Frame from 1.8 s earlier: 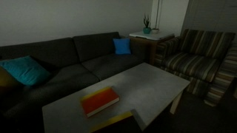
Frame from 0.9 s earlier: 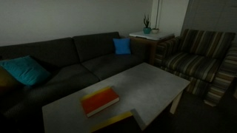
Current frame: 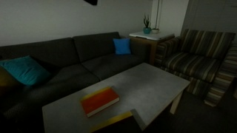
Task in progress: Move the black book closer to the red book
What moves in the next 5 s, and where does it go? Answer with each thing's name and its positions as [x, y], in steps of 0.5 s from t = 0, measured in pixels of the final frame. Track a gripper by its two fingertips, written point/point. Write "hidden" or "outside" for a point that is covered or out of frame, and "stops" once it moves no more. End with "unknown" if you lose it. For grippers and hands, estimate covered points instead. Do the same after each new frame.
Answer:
gripper: outside/[94, 2] [147, 56]/[102, 44] [131, 69]/[98, 55] [114, 108]/[93, 91] [117, 106]/[95, 89] [145, 110]/[124, 96] [155, 122]/[135, 105] [155, 121]/[135, 104] [159, 127]/[137, 110] outside/[154, 132] outside/[162, 132]

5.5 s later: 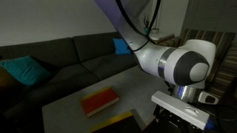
gripper: outside/[160, 130] outside/[147, 121] outside/[140, 125] outside outside outside outside outside outside outside outside

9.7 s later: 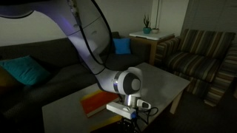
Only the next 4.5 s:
black book with yellow spine: [117, 126] [114, 125] [110, 123] [107, 121] [105, 120] [104, 120] [103, 120] [104, 119] stops
gripper: outside outside outside outside outside [113, 131]/[113, 131] [114, 130]/[114, 130] [119, 126]/[119, 126] [125, 122]/[125, 122] [133, 113]/[133, 113]

